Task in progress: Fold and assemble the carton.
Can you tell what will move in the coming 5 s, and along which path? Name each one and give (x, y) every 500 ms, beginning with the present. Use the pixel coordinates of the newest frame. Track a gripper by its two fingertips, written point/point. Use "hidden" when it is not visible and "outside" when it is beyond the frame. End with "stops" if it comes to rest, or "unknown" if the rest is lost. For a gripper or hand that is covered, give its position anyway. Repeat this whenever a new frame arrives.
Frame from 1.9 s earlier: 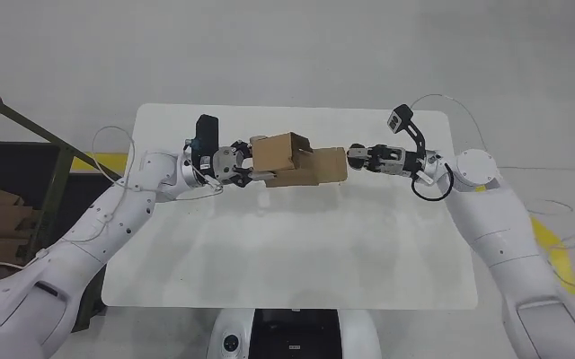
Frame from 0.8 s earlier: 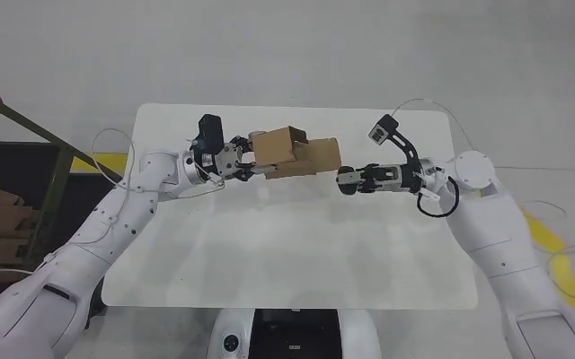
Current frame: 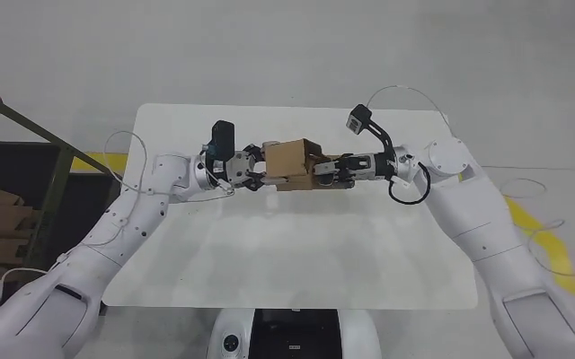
robot's right gripper: (313, 170)/(313, 170) (302, 173)/(302, 173) (325, 154)/(325, 154) (325, 146)/(325, 146) (309, 155)/(309, 155) (361, 155)/(361, 155) (335, 170)/(335, 171) (328, 169)/(328, 169) (331, 173)/(330, 179) (331, 171)/(328, 177) (326, 176)/(325, 179)

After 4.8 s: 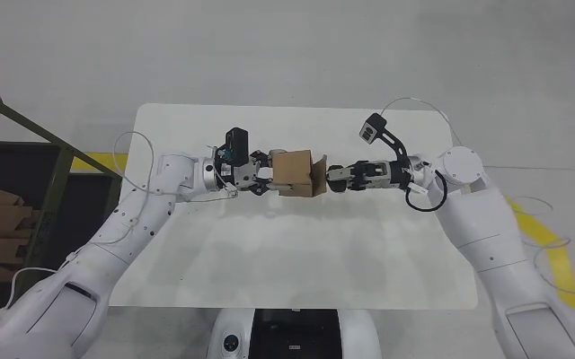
brown cardboard carton: (298, 174) (300, 177) (300, 179) (299, 179) (297, 177) (296, 176) (294, 171) (293, 176) (291, 184) (291, 190) (292, 191)
robot's left gripper: (291, 157)/(292, 185) (291, 158)/(293, 187) (294, 161)/(295, 191) (295, 164)/(296, 193) (296, 165)/(297, 195) (292, 160)/(294, 189) (289, 155)/(293, 183) (291, 158)/(294, 186) (282, 168)/(286, 193) (283, 176)/(287, 207) (271, 154)/(280, 200)
robot's right gripper: (327, 176)/(326, 178) (325, 179)/(324, 182) (323, 180)/(323, 182) (320, 180)/(320, 180) (314, 181)/(314, 181) (314, 175)/(314, 182) (312, 182)/(312, 183) (309, 181)/(309, 182) (324, 175)/(323, 183) (330, 178)/(328, 186) (326, 183)/(324, 190)

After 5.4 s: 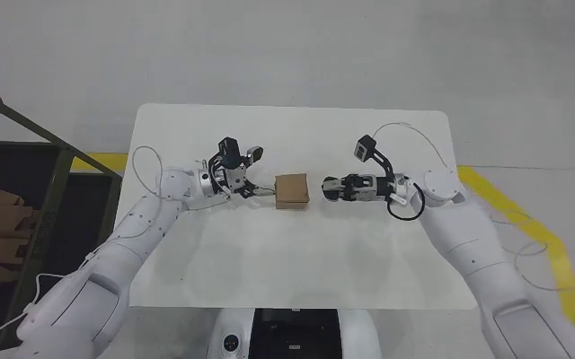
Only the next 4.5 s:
robot's left gripper: (262, 149)/(274, 195) (259, 149)/(272, 193) (264, 150)/(277, 193) (264, 150)/(277, 194) (265, 151)/(277, 194) (252, 138)/(269, 181) (212, 111)/(241, 150) (164, 89)/(204, 127) (154, 83)/(195, 120) (154, 83)/(196, 120)
robot's right gripper: (321, 186)/(321, 187) (314, 191)/(314, 191) (310, 195)/(310, 195) (309, 194)/(309, 195) (308, 195)/(308, 195) (333, 171)/(333, 172) (384, 125)/(384, 125) (422, 111)/(422, 111) (444, 102)/(454, 103) (441, 106)/(465, 109)

